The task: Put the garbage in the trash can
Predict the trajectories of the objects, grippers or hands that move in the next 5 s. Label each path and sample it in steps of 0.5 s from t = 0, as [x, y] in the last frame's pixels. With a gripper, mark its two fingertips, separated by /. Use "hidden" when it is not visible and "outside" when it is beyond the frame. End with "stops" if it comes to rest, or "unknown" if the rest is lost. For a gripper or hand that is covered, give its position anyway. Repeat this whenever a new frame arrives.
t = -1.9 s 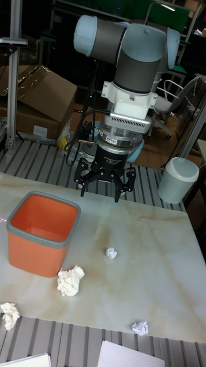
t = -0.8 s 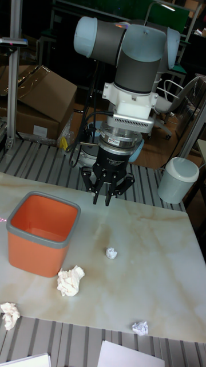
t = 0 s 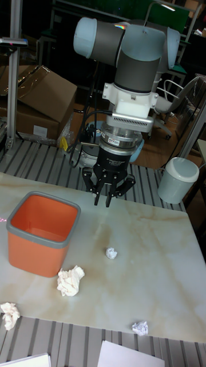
black two-finger gripper: [96, 205]/[108, 207] [96, 209]/[108, 210] [99, 217]/[111, 218] [98, 223]/[113, 225] [90, 231]/[109, 232] [84, 238]/[106, 238] [79, 245]/[101, 245] [68, 248]/[90, 247] [54, 254]/[76, 253] [31, 273]/[56, 270] [15, 288]/[42, 284]

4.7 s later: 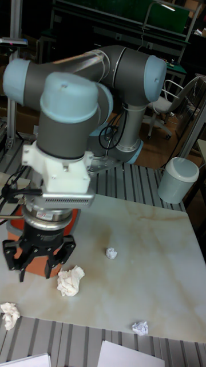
small crumpled white tissue: [10, 315] [10, 315] [10, 315] [10, 315] [10, 315] [10, 315] [11, 313] [11, 305] [13, 285] [14, 269] [23, 250]
black two-finger gripper: [21, 281]/[47, 278] [11, 292]/[38, 288] [0, 303]/[29, 298] [0, 312]/[28, 306] [0, 315]/[26, 310] [3, 316]/[23, 312] [9, 314]/[20, 312] [11, 306]/[19, 305] [13, 285]/[20, 285] [14, 269]/[22, 269] [24, 251]/[31, 251]

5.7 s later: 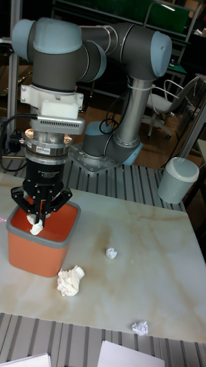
black two-finger gripper: [37, 225]/[43, 226] [31, 224]/[49, 224] [24, 223]/[57, 221] [33, 226]/[56, 225] [45, 230]/[56, 230] [52, 235]/[58, 234] [52, 244]/[72, 242] [57, 251]/[81, 246] [62, 255]/[85, 247] [64, 258]/[84, 249] [66, 262]/[83, 250]

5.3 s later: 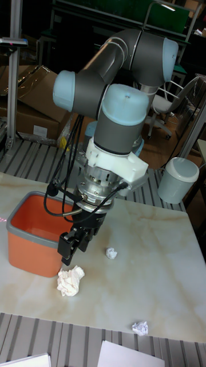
large crumpled white tissue: [70, 281] [70, 281] [70, 281] [70, 281] [70, 281] [71, 283] [73, 285] [74, 280] [75, 265] [78, 259] [68, 247]
orange trash can with grey rim: [43, 234] [43, 234] [43, 234] [43, 234] [41, 233] [39, 232] stops
black two-finger gripper: [67, 264]/[83, 251] [67, 281]/[84, 264] [67, 288]/[84, 269] [66, 294]/[83, 273] [64, 292]/[81, 272] [65, 289]/[79, 273] [70, 289]/[78, 280] [74, 281]/[77, 277] [75, 266]/[78, 262] [77, 259]/[82, 256] [66, 246]/[75, 242]

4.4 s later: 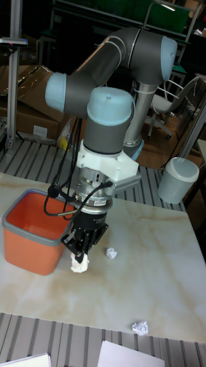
large crumpled white tissue: [79, 262] [70, 249] [61, 237] [51, 225] [51, 229] [51, 235] [50, 240] stops
black two-finger gripper: [79, 262]/[83, 258] [68, 249]/[77, 244] [56, 236]/[70, 231] [45, 223]/[63, 217] [57, 224]/[72, 218] [73, 224]/[84, 220] [89, 224]/[96, 223] [96, 240]/[106, 236] [105, 259]/[119, 253] [110, 272]/[127, 265] [114, 286]/[135, 278]

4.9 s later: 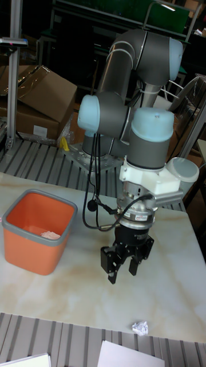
bluish-white crumpled paper ball: [140, 328] [140, 328] [140, 328] [140, 328] [140, 328] [140, 328] [139, 318] [138, 309] [126, 292] [112, 270] [96, 249]
black two-finger gripper: [113, 283]/[133, 275] [121, 299]/[142, 290] [127, 312]/[149, 302] [134, 325]/[155, 315] [134, 331]/[155, 321] [133, 335]/[154, 324] [136, 323]/[149, 316] [139, 311]/[144, 309] [127, 294]/[132, 292] [113, 272]/[118, 270] [97, 251]/[102, 249]

